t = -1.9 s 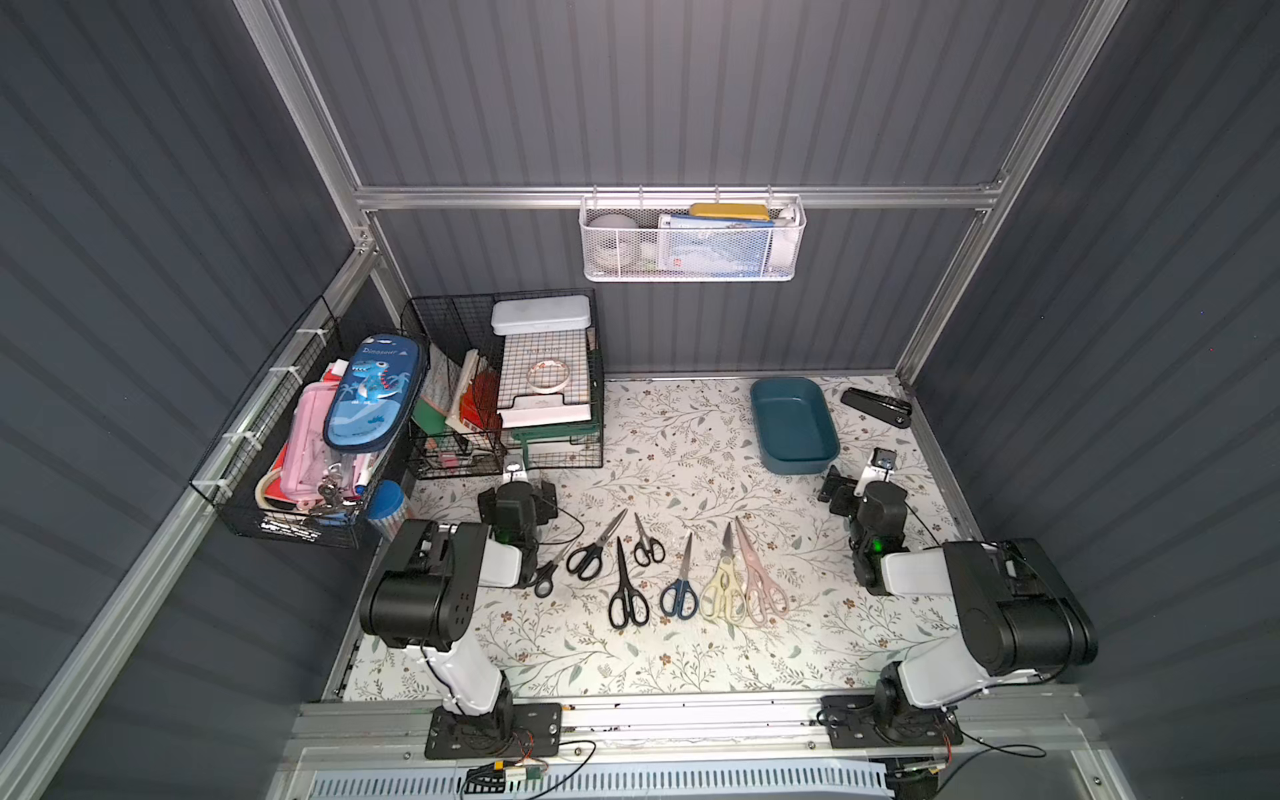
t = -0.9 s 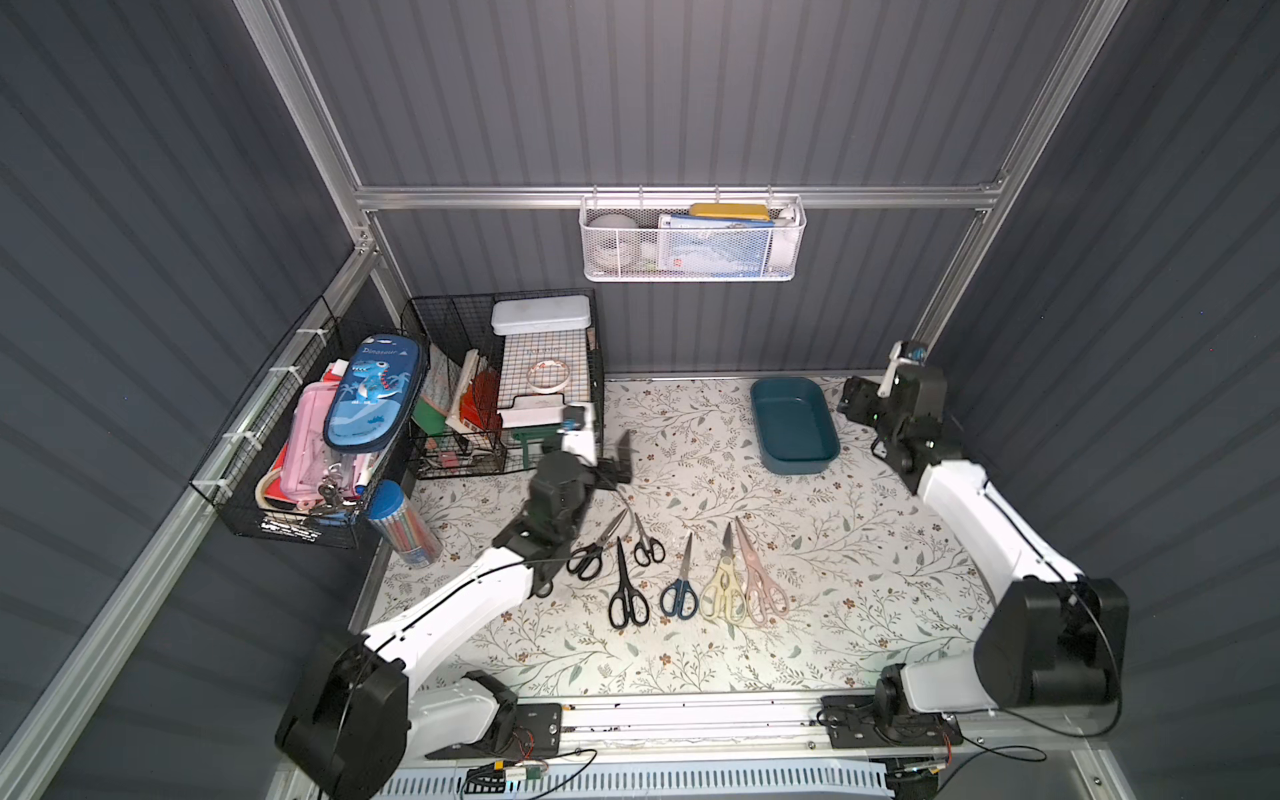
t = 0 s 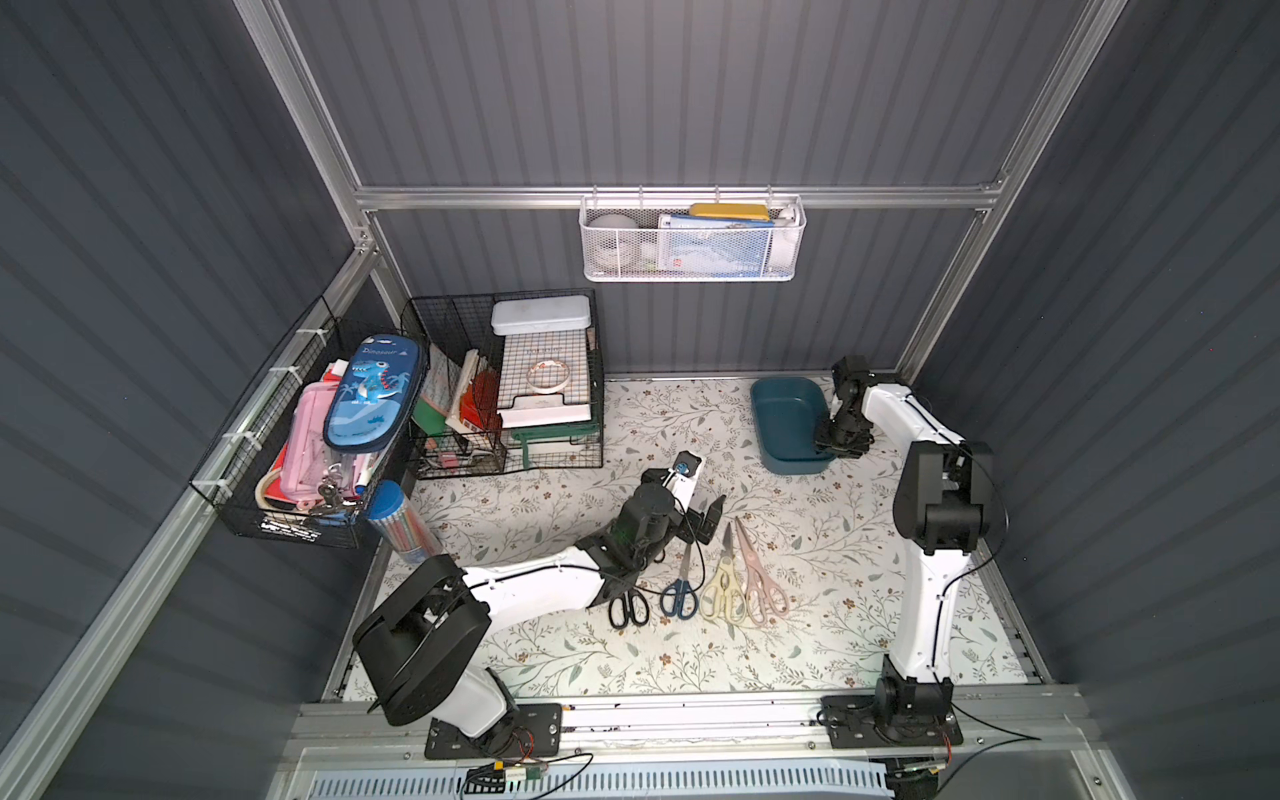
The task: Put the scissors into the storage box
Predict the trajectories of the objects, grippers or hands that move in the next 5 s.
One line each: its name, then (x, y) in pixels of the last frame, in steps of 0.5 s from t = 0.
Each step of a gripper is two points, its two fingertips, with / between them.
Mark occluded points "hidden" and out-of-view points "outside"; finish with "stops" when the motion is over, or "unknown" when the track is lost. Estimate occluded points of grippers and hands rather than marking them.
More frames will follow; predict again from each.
teal storage box: (792, 424) (797, 437) (810, 488) (812, 510) (814, 512) (816, 510) (802, 503) (804, 522) (806, 535) stops
left gripper: (664, 478)/(722, 496) (602, 491)/(662, 507) (560, 524)/(618, 544) (582, 552)/(639, 576) stops
right gripper: (820, 438)/(834, 442) (831, 457)/(842, 461) (848, 518)/(858, 522) (846, 535)/(856, 539) (852, 496)/(862, 502) (839, 486)/(851, 490) (834, 490)/(844, 494) (834, 503)/(844, 507) (835, 510)/(845, 514) (833, 512)/(844, 516) (830, 490)/(852, 502)

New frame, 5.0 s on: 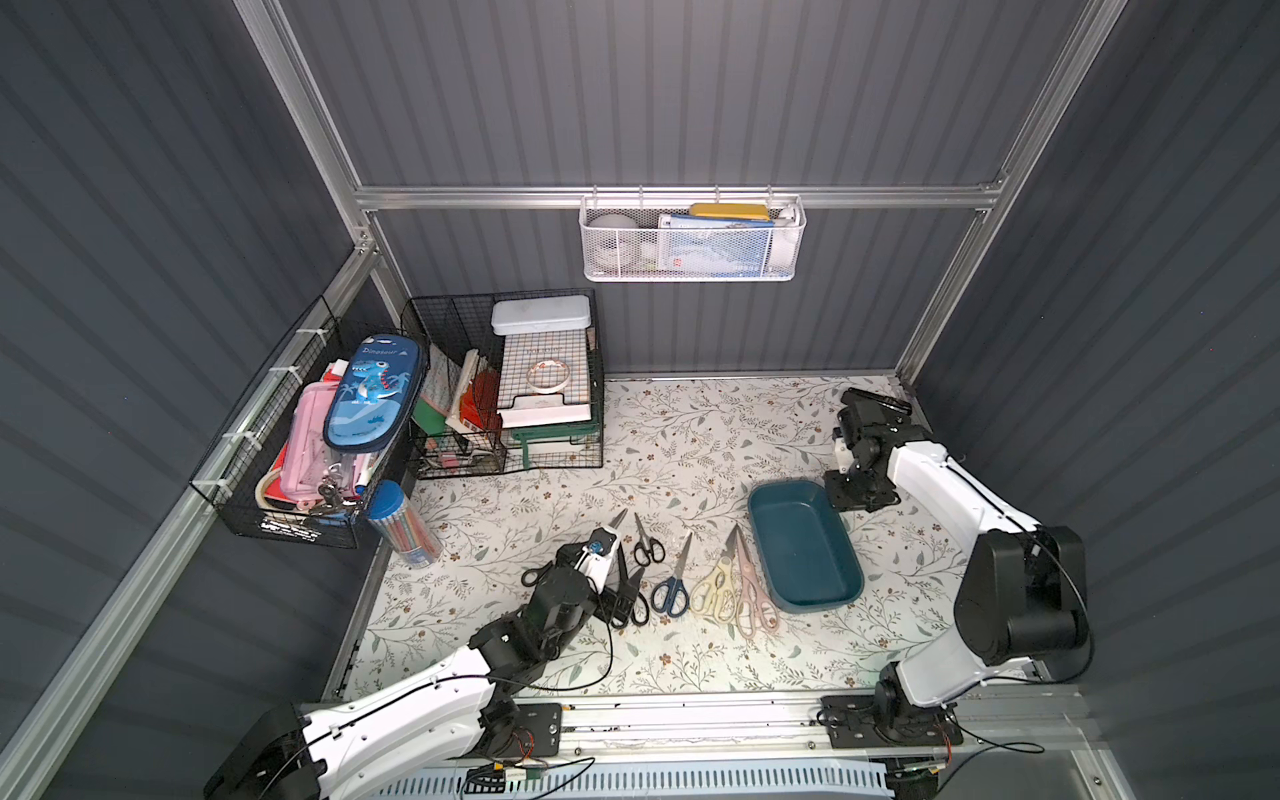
cream scissors: (722, 578) (722, 578) (722, 578) (722, 578) (722, 578) (722, 578) (723, 577) (720, 574) (711, 550) (760, 522) (807, 539)
right gripper: (830, 490)/(852, 502) (754, 540)/(772, 536) (744, 608)/(778, 600) (713, 605)/(755, 597) (696, 597)/(740, 590) (699, 591)/(741, 587) (708, 589)/(742, 588) (711, 585)/(730, 585) (708, 561)/(723, 561) (762, 534)/(776, 534) (804, 548)/(818, 548)

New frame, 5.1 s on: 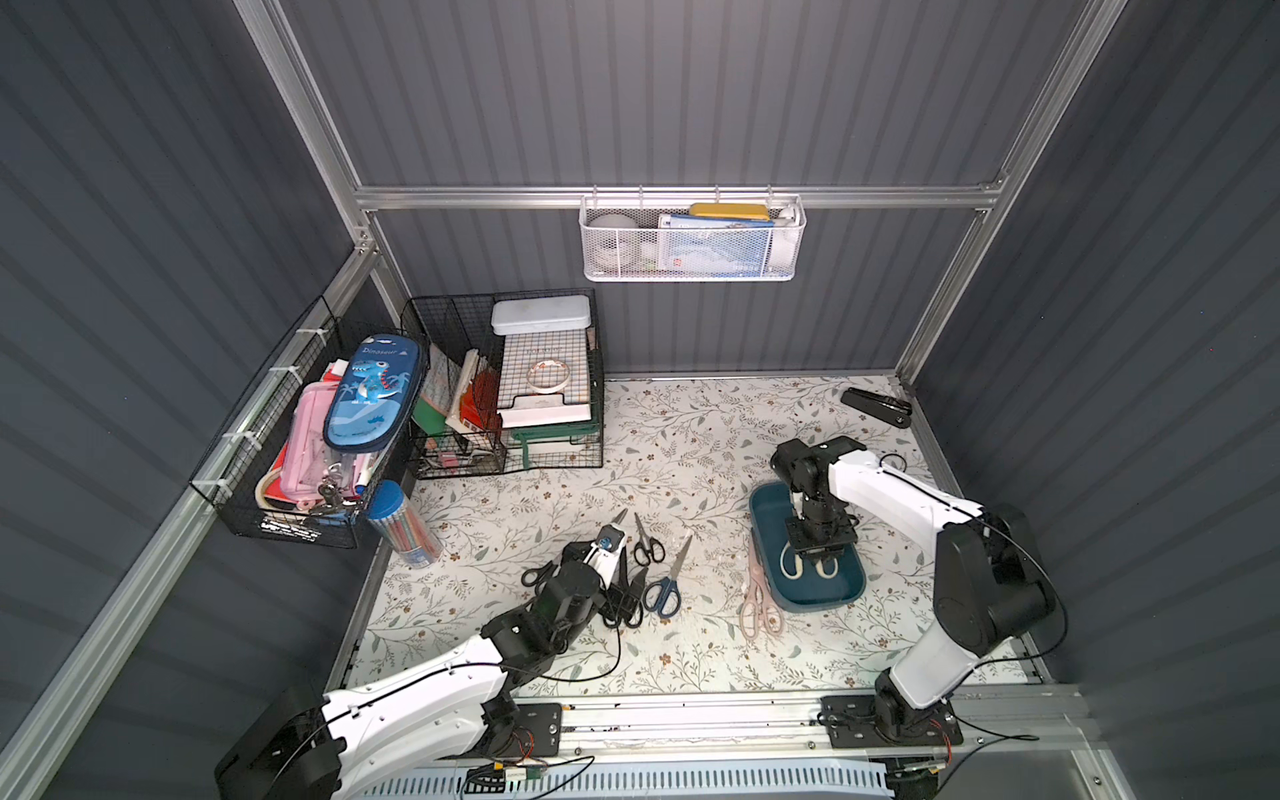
teal storage box: (806, 544) (780, 542) (782, 542) (784, 542) (793, 540) (803, 537) stops
cream scissors: (808, 544) (776, 556) (774, 556) (776, 556) (783, 554) (792, 551) stops
pink scissors: (758, 590) (744, 602) (744, 602) (744, 602) (744, 602) (744, 602) (744, 602) (744, 602) (742, 596) (704, 536) (708, 524)
right gripper: (804, 552)/(818, 552) (766, 570)/(792, 564) (770, 536)/(812, 526) (722, 543)/(764, 533) (715, 542)/(757, 534) (736, 572)/(775, 562) (740, 608)/(780, 596) (737, 622)/(776, 612) (736, 614)/(762, 606) (694, 560)/(714, 554) (700, 546)/(718, 542)

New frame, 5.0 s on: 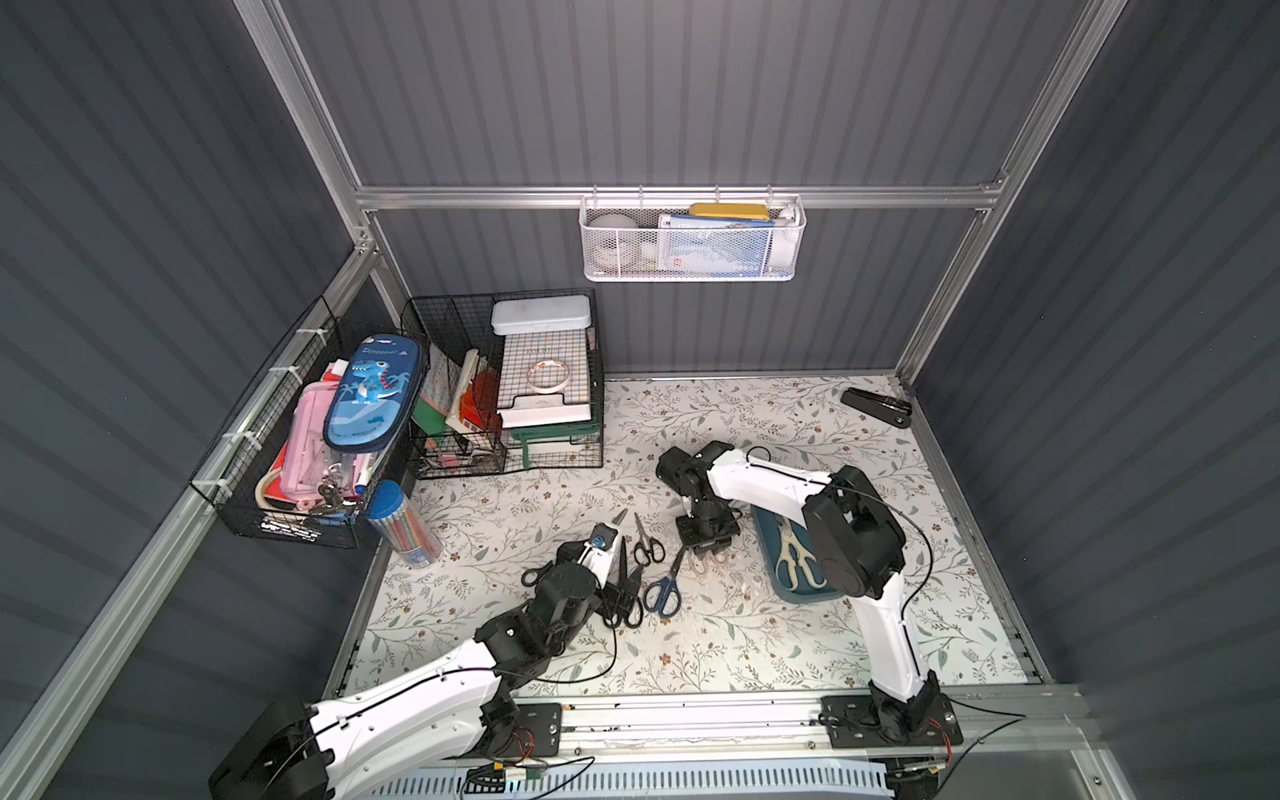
pink scissors: (708, 524) (710, 522) (710, 520) (712, 522) (712, 522) (712, 522) (760, 497) (791, 516) (811, 538) (820, 547) (822, 551)
right gripper: (700, 546)/(718, 542) (700, 544)/(720, 540) (702, 536)/(732, 530) (712, 533)/(744, 528) (721, 539)/(743, 535) (722, 540)/(738, 536) (775, 519)/(789, 515) (801, 531)/(819, 527) (814, 545)/(838, 541) (811, 545)/(850, 539) (786, 520)/(832, 513)

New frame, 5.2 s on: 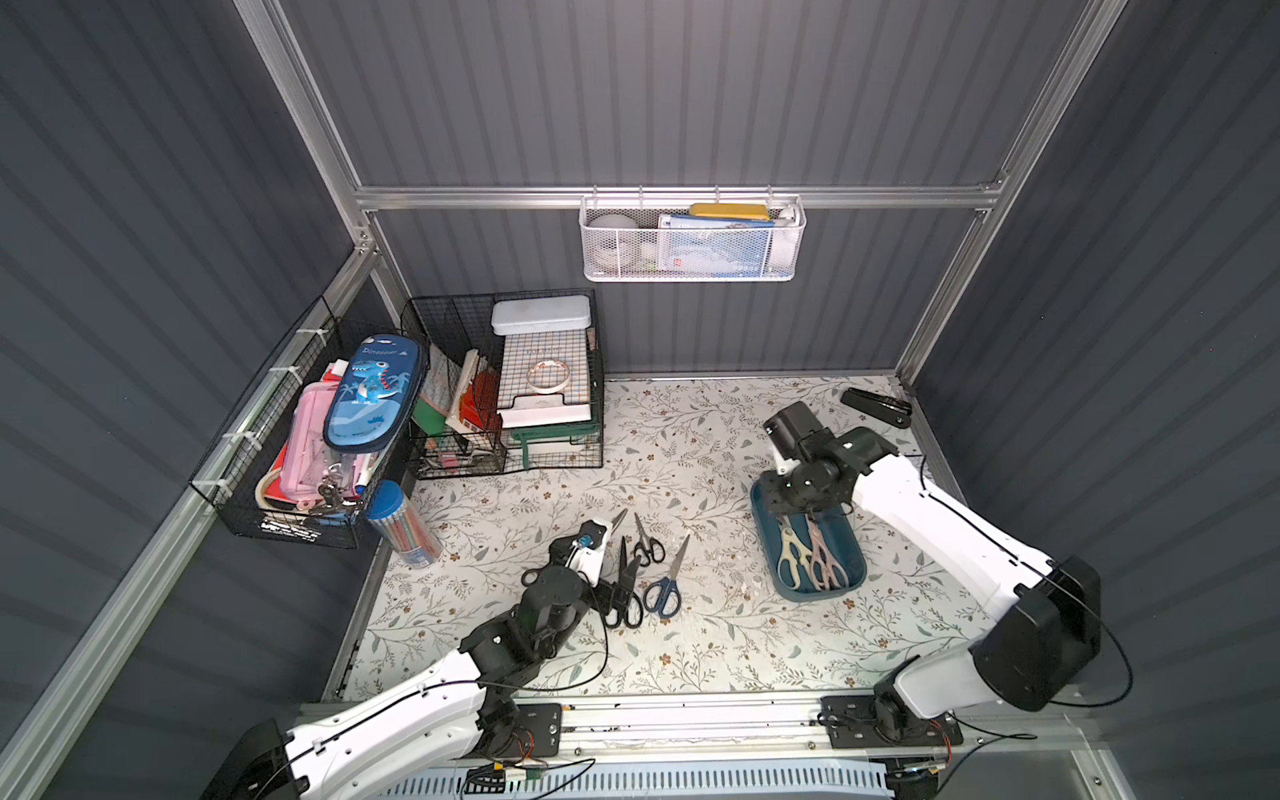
blue-handled scissors: (668, 584) (668, 584) (670, 584) (678, 576) (705, 535) (772, 516) (792, 523) (792, 536) (782, 554) stops
left gripper: (578, 538)/(638, 560) (566, 541)/(626, 562) (568, 544)/(628, 564) (575, 545)/(634, 566) (601, 551)/(657, 577) (607, 550)/(661, 579) (606, 548)/(660, 579) (606, 548)/(660, 580) (606, 548)/(660, 580) (602, 548)/(657, 577) (615, 533)/(656, 546)
right gripper: (778, 512)/(826, 504) (689, 560)/(731, 550) (670, 585)/(708, 576) (674, 578)/(700, 572) (707, 542)/(722, 538) (773, 527)/(787, 523) (791, 528)/(805, 524) (790, 530)/(804, 526) (772, 546)/(790, 540) (764, 531)/(798, 521) (775, 511)/(812, 509)

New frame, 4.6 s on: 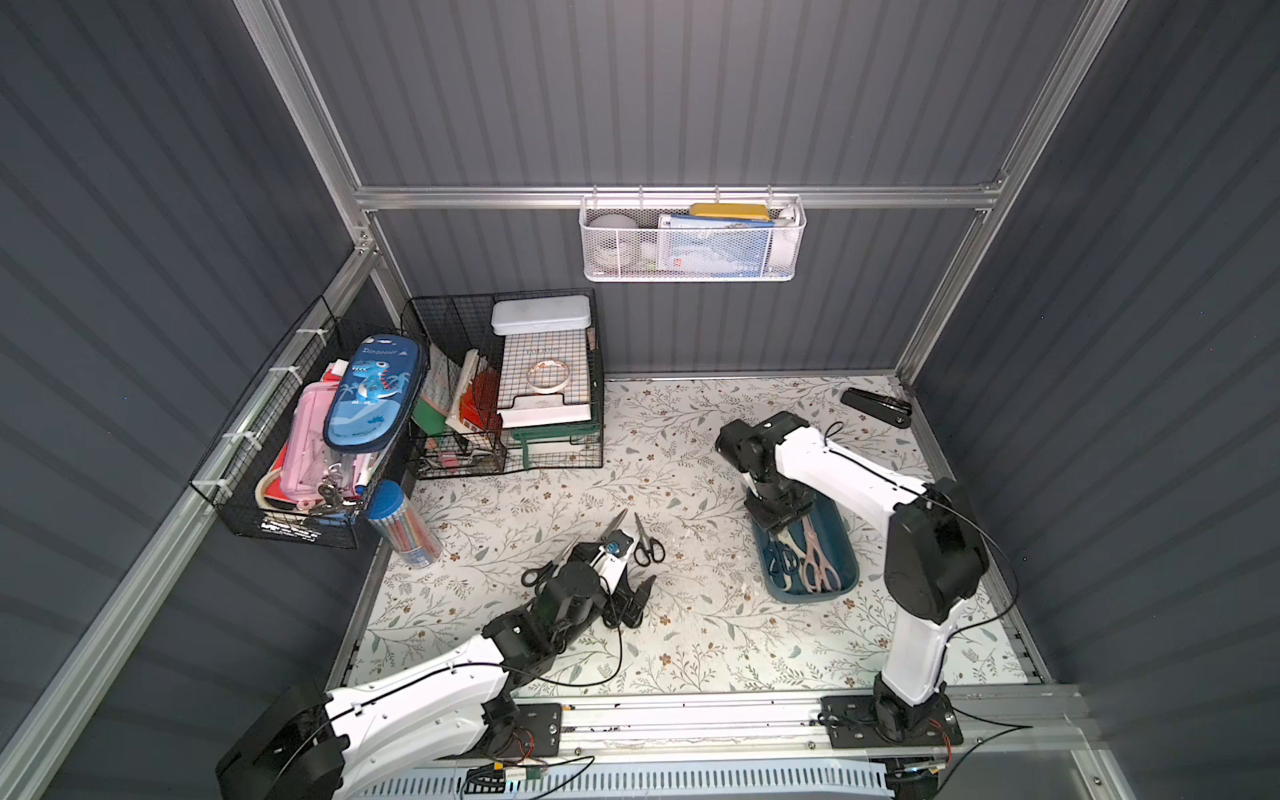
large black scissors: (622, 592) (622, 592) (622, 592) (622, 592) (622, 592) (622, 592) (622, 592) (622, 592) (628, 588) (657, 543) (716, 515)
small black scissors: (646, 542) (646, 542) (646, 542) (646, 542) (646, 542) (646, 542) hidden hidden hidden (670, 530) (670, 530)
left gripper: (600, 548)/(656, 576) (620, 528)/(656, 534) (611, 548)/(650, 552) (586, 584)/(640, 585) (584, 595)/(641, 595) (588, 598)/(644, 598) (589, 601)/(645, 601) (598, 604)/(641, 604) (616, 601)/(638, 601) (650, 555)/(664, 555) (709, 528)/(723, 528)
right gripper: (762, 526)/(800, 514) (780, 506)/(817, 507) (770, 547)/(806, 541) (753, 577)/(794, 561) (744, 582)/(787, 563) (738, 582)/(782, 562) (738, 583)/(782, 562) (737, 584)/(781, 562) (737, 583)/(781, 562) (766, 568)/(817, 560) (795, 558)/(856, 563)

